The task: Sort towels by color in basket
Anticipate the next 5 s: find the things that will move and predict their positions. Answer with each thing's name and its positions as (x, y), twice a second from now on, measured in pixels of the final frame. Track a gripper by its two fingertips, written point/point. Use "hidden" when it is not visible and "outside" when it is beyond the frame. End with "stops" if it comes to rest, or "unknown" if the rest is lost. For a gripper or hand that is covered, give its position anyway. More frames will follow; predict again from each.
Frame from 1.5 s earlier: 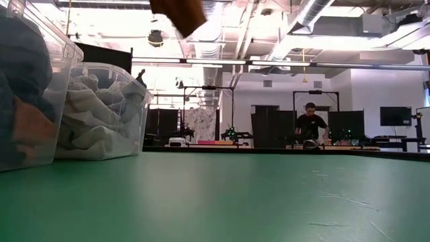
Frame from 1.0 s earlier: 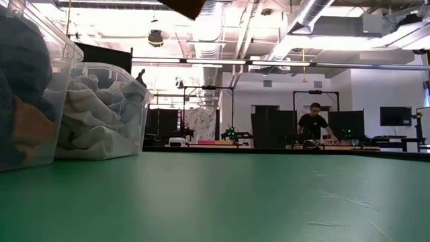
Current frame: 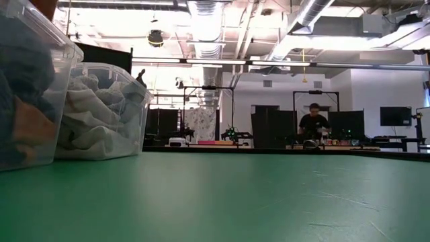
clear bin of dark towels: (33, 87) (37, 88) (42, 88) (46, 88) (44, 87) stops

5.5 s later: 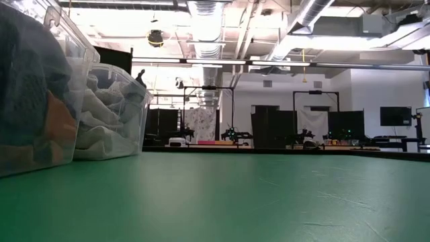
robot's left gripper: outside outside outside outside (78, 1)/outside (94, 25)/(85, 16) (105, 36)/(98, 24) (103, 49)/(95, 38) (99, 47)/(88, 37) stops
robot's right gripper: outside outside outside outside (273, 38)/(278, 47) (286, 51)/(287, 60) (310, 60)/(311, 65) (328, 59)/(327, 65) (330, 66)/(329, 72) stops

